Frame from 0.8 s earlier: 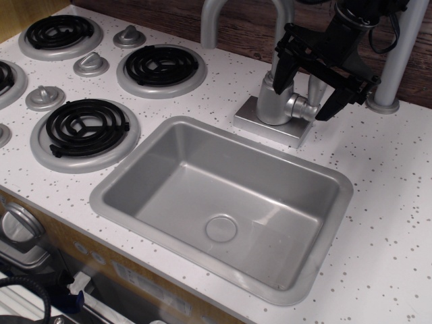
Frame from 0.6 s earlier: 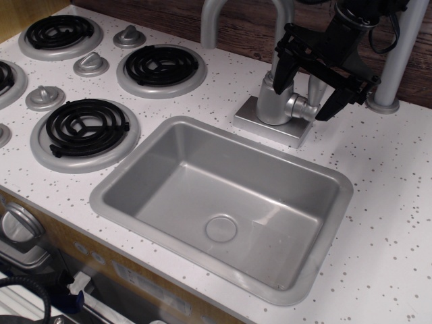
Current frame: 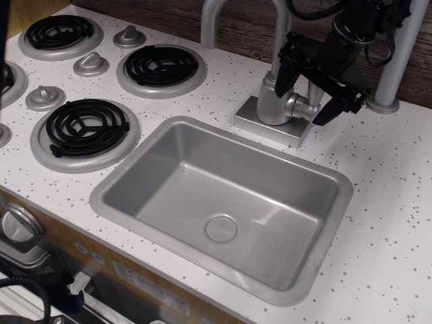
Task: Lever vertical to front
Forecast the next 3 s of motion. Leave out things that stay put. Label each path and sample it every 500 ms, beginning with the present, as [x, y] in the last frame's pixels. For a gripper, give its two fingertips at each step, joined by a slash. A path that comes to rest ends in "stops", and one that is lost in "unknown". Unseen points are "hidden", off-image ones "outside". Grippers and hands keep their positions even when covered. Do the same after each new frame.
silver faucet lever: [315, 92] [315, 92] [315, 92] [314, 93] [308, 102] [303, 118] [301, 124]
black robot gripper: [279, 95]/[317, 124] [290, 79]/[327, 108] [300, 75]/[329, 100] [306, 75]/[326, 93] [298, 92]/[317, 107] [287, 119]/[307, 132] [283, 128]/[304, 141]

